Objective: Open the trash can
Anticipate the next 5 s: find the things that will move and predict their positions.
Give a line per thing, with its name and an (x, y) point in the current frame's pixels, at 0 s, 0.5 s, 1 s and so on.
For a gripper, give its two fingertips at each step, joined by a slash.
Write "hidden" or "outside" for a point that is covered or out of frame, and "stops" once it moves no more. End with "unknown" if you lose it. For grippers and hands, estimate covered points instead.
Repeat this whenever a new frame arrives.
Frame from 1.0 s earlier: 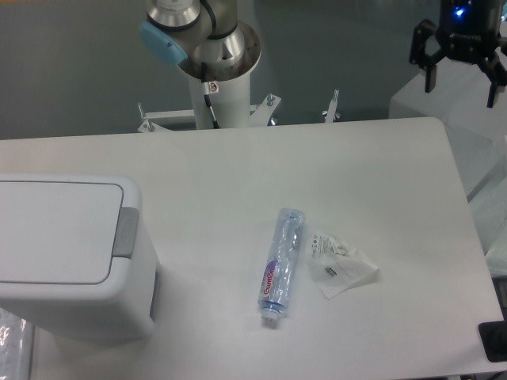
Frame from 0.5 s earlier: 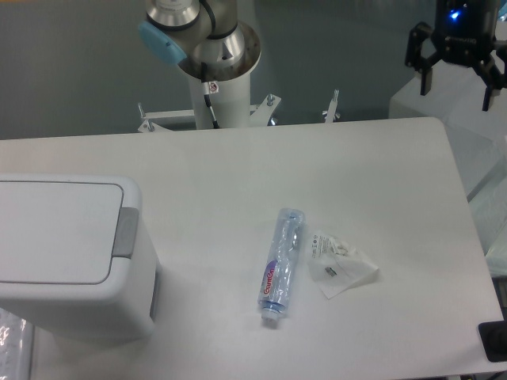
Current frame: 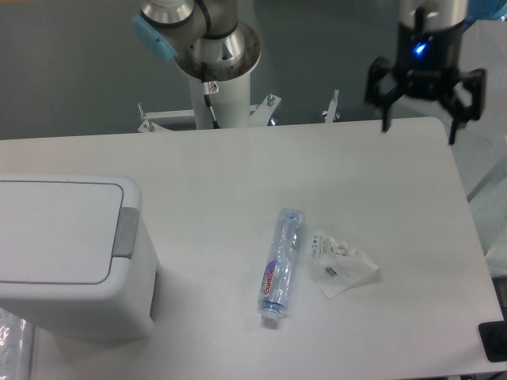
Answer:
gripper: (456, 140)/(392, 129) (396, 194)/(328, 201) (303, 238)/(236, 236) (250, 242)/(183, 240) (225, 248)/(160, 245) (208, 246)/(144, 241) (199, 246)/(135, 241) (196, 248)/(133, 243) stops

